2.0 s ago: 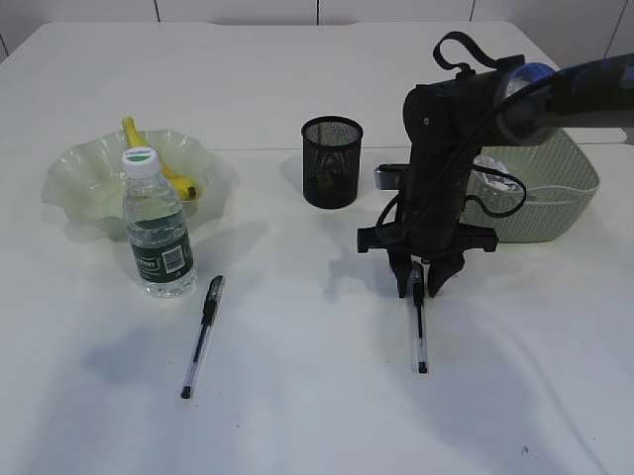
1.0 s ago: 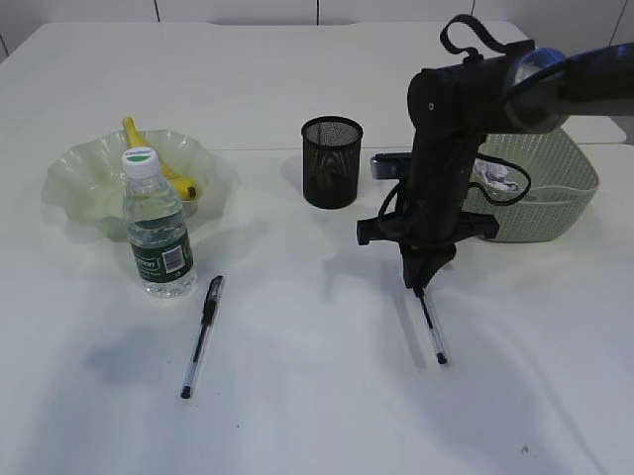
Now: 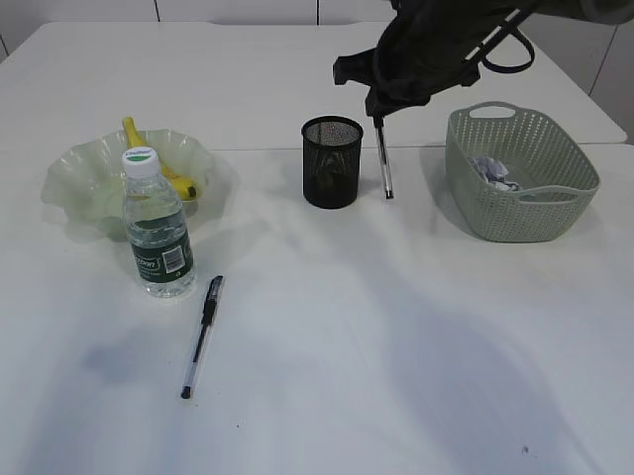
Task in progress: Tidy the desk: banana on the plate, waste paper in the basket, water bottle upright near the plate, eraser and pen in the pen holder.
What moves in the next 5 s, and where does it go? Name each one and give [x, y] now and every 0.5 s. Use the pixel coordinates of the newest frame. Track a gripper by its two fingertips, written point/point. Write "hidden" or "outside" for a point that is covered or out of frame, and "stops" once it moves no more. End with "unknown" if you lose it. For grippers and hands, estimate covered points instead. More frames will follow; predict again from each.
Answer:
black and clear pen: [381, 146] [351, 81] [341, 82] [338, 83] [348, 86] [349, 89] [350, 90] [350, 92] [351, 95] [350, 97] [345, 110]
robot's right gripper: [374, 107]/[379, 107] [351, 41]/[356, 41] [337, 51]/[341, 51] [338, 65]/[342, 64] [348, 67]/[352, 67] [349, 69]/[353, 68] [347, 69]/[354, 68] [347, 71]/[354, 70] [347, 73]/[354, 72] [347, 77]/[353, 76] [345, 78]/[355, 77]

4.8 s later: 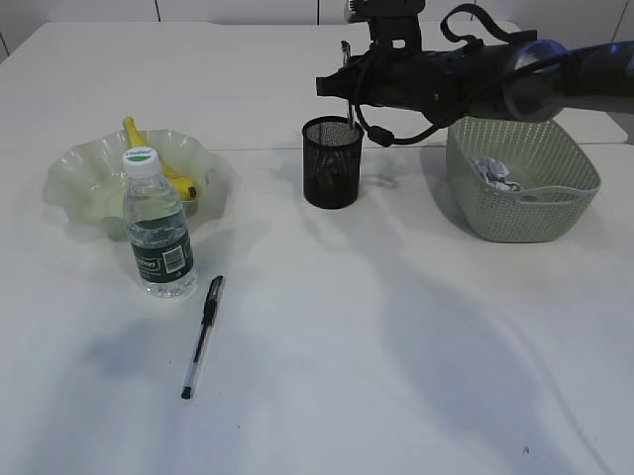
black and clear pen: [350, 98] [339, 127] [332, 144] stops
robot's left gripper: outside outside outside outside outside outside outside outside/[21, 235] [148, 195]/[199, 194] [187, 245]/[236, 243] [189, 270]/[235, 272]
robot's right gripper: [346, 78]/[353, 77] [344, 78]/[355, 77] [349, 74]/[360, 72] [387, 17]/[400, 16] [472, 63]/[488, 60] [472, 106]/[489, 104] [524, 205]/[542, 201] [535, 193]/[554, 190] [542, 192]/[561, 188] [544, 191]/[564, 186] [554, 188]/[574, 183]

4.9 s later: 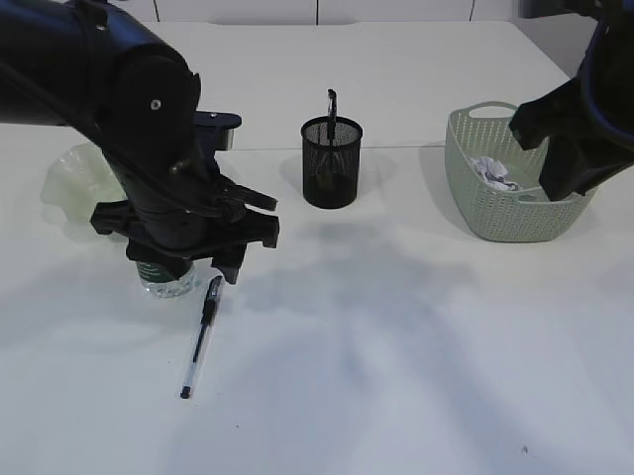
robot's left gripper: [186, 265]/[232, 267] [196, 278]/[239, 281] [195, 290]/[237, 292] [203, 300]/[243, 303] [198, 303]/[238, 304] [201, 300]/[240, 301] [182, 305]/[221, 311] [193, 306]/[231, 310] [195, 309]/[234, 314] [199, 308]/[236, 313] [201, 312]/[238, 317]

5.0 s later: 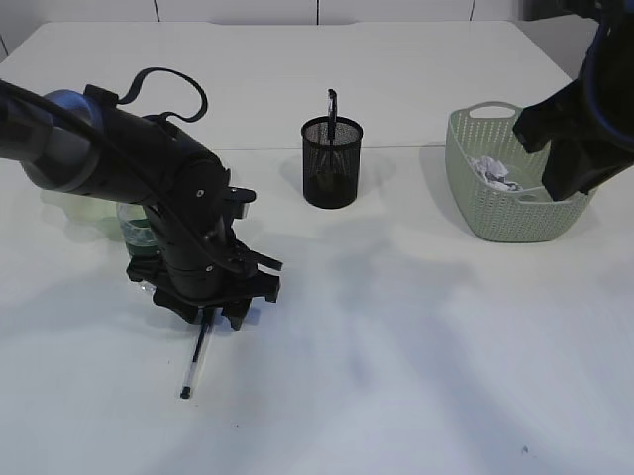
black and clear pen: [202, 336] [203, 337] [205, 339] [209, 325] [237, 239] [299, 136] [300, 109] [301, 81] [305, 61] [317, 61] [324, 82]
robot's left gripper: [201, 312]/[238, 317] [206, 316]/[233, 319] [209, 319]/[225, 321] [217, 316]/[222, 316] [239, 221]/[243, 222] [302, 115]/[306, 116] [289, 52]/[293, 51] [292, 31]/[296, 30] [303, 42]/[306, 42] [316, 34]/[319, 34] [323, 65]/[327, 65]

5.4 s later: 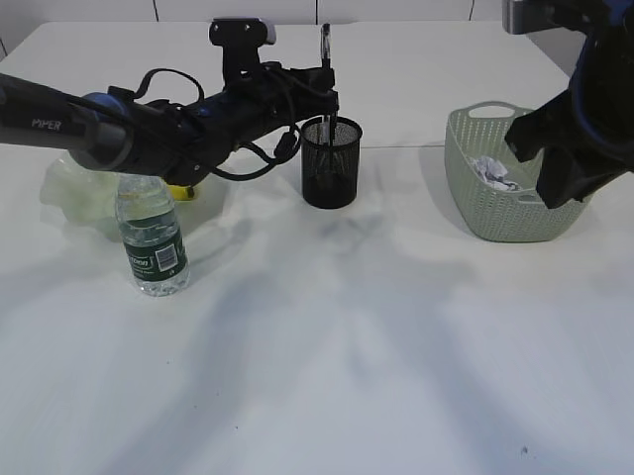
black and clear pen: [326, 91] [327, 96] [335, 148] stops
robot's left gripper: [326, 72]/[329, 72] [327, 73]/[331, 73] [324, 74]/[336, 75] [319, 71]/[331, 73] [274, 36]/[288, 36] [179, 46]/[197, 46] [113, 121]/[152, 119] [34, 89]/[87, 91] outside outside outside
robot's right gripper: [550, 196]/[570, 190] [550, 196]/[570, 190] [550, 196]/[570, 190] [554, 194]/[574, 188] [555, 194]/[575, 187] [553, 181]/[573, 174] [556, 168]/[575, 160] outside outside outside outside

